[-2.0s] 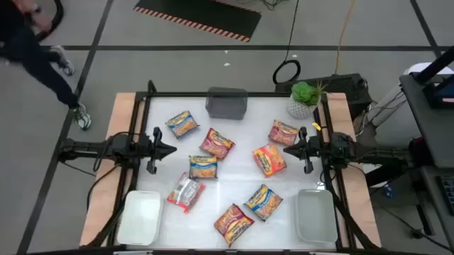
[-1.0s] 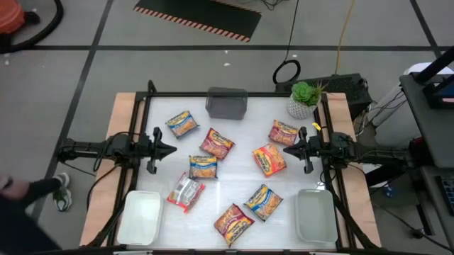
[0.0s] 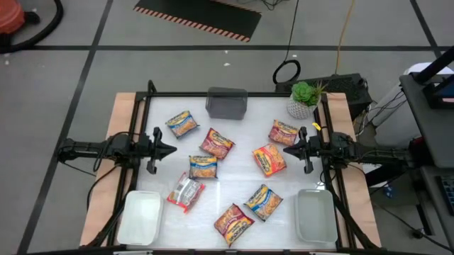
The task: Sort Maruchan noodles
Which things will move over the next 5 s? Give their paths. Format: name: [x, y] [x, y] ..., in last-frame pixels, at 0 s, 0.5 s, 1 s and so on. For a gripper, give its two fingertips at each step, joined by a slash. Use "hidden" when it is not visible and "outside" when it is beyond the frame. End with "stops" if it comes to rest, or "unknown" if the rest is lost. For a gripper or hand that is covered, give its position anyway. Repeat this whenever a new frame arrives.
robot's right gripper: [283, 151]/[283, 151] [283, 151]/[283, 151] [283, 151]/[283, 151] [283, 151]/[283, 151] [283, 151]/[283, 151] [284, 150]/[284, 150] [284, 149]/[284, 149] [284, 149]/[284, 149] [285, 140]/[285, 140] [269, 135]/[269, 135] [268, 152]/[268, 149]

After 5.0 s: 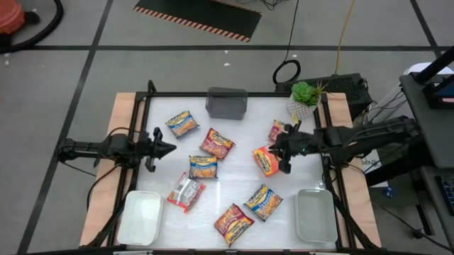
orange ramen packet: [270, 159] [270, 159] [270, 159] [270, 159] [270, 159] [269, 159] [268, 158] [265, 158] [262, 158] [258, 156] [256, 152]
robot's left gripper: [177, 148]/[177, 148] [177, 143]/[177, 144] [178, 147]/[178, 148] [178, 147]/[178, 148] [178, 146]/[178, 147] [178, 144]/[178, 145] [178, 144]/[178, 145] [178, 144]/[178, 145] [176, 136]/[176, 137] [179, 138]/[180, 139] [196, 144]/[196, 145]
robot's right gripper: [268, 152]/[268, 149] [273, 169]/[274, 166] [278, 177]/[279, 174] [278, 177]/[278, 174] [280, 173]/[280, 168] [280, 171]/[280, 166] [277, 171]/[277, 170] [274, 169]/[274, 169] [264, 173]/[264, 173] [258, 168]/[258, 168] [256, 164]/[256, 164]

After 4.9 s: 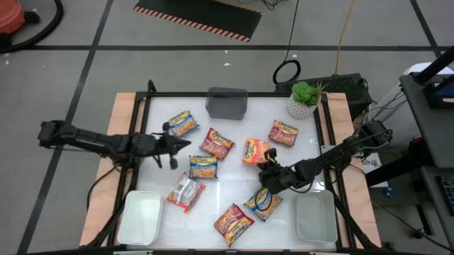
orange ramen packet: [256, 152] [255, 152] [255, 155] [255, 157] [255, 157] [255, 158] [255, 159] [253, 162] [253, 162] [250, 157] [245, 151]
robot's left gripper: [192, 143]/[192, 144] [205, 144]/[205, 144] [215, 146]/[215, 147] [228, 150]/[227, 160] [238, 160]/[236, 171] [246, 162]/[242, 171] [246, 157]/[243, 166] [248, 162]/[244, 170] [248, 164]/[246, 169] [249, 161]/[248, 167] [244, 152]/[244, 159]
robot's right gripper: [257, 164]/[257, 164] [256, 165]/[256, 165] [256, 167]/[256, 167] [257, 170]/[257, 170] [257, 170]/[257, 170] [257, 170]/[257, 170] [256, 171]/[256, 171] [251, 175]/[251, 175] [251, 174]/[251, 174] [256, 172]/[257, 165] [260, 172]/[263, 156]

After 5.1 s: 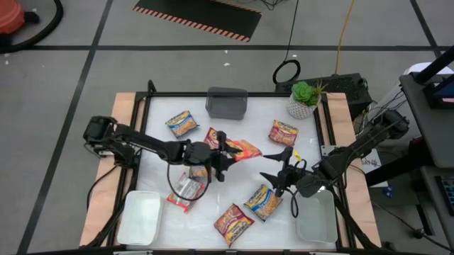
orange ramen packet: [244, 150] [241, 149] [239, 149] [236, 149] [233, 141] [230, 132] [228, 119] [229, 94] [224, 91] [226, 88] [231, 88]
robot's left gripper: [242, 151]/[242, 158] [242, 150]/[241, 157] [241, 153]/[240, 159] [240, 152]/[240, 158] [240, 148]/[240, 157] [227, 132]/[233, 149] [196, 115]/[208, 130] [183, 110]/[196, 124] [187, 106]/[198, 120] [187, 99]/[198, 110] [200, 100]/[211, 110]
robot's right gripper: [260, 172]/[263, 156] [249, 164]/[253, 148] [239, 161]/[241, 144] [241, 157]/[242, 148] [241, 154]/[242, 149] [242, 146]/[243, 141] [230, 129]/[232, 124] [232, 99]/[236, 96] [222, 98]/[226, 95] [226, 95]/[229, 93] [233, 95]/[236, 93]

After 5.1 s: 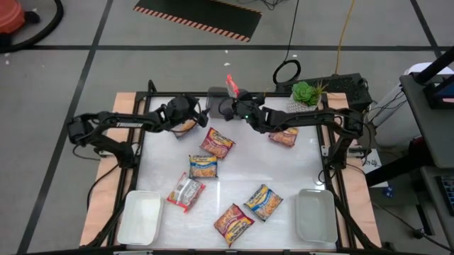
orange ramen packet: [233, 88] [235, 89] [238, 89] [240, 89] [240, 89] [239, 93] [229, 104] stops
robot's left gripper: [199, 99]/[210, 108] [200, 101]/[209, 109] [207, 107]/[215, 116] [211, 113]/[217, 122] [213, 112]/[219, 121] [213, 112]/[219, 121] [214, 112]/[219, 121] [214, 112]/[219, 121] [210, 113]/[216, 123] [199, 121]/[203, 133] [200, 126]/[203, 140]
robot's right gripper: [233, 96]/[237, 94] [233, 96]/[237, 95] [237, 95]/[241, 94] [240, 94]/[244, 93] [241, 94]/[245, 92] [240, 94]/[247, 91] [238, 94]/[245, 91] [231, 102]/[237, 98] [226, 115]/[232, 109] [215, 145]/[218, 137] [212, 163]/[214, 154]

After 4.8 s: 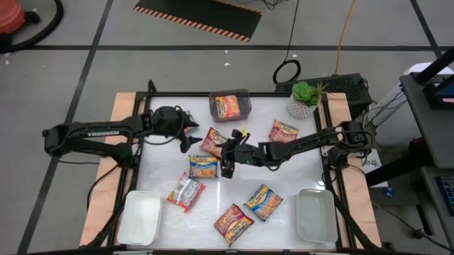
red and white ramen packet: [186, 193] [186, 193] [186, 193] [186, 193] [186, 193] [186, 193] [185, 192] [190, 183] [196, 173] [202, 159] [208, 143]
robot's left gripper: [199, 126]/[202, 139] [201, 124]/[205, 138] [203, 122]/[206, 137] [204, 121]/[206, 136] [203, 121]/[206, 136] [203, 119]/[206, 134] [202, 119]/[205, 134] [192, 124]/[195, 140] [189, 128]/[191, 144] [189, 133]/[191, 151] [194, 133]/[197, 150]
robot's right gripper: [212, 154]/[215, 146] [209, 176]/[209, 167] [199, 190]/[200, 181] [199, 195]/[198, 184] [204, 190]/[203, 179] [205, 188]/[205, 181] [202, 184]/[202, 183] [201, 178]/[201, 178] [203, 162]/[203, 162] [206, 145]/[206, 145] [214, 127]/[214, 127]

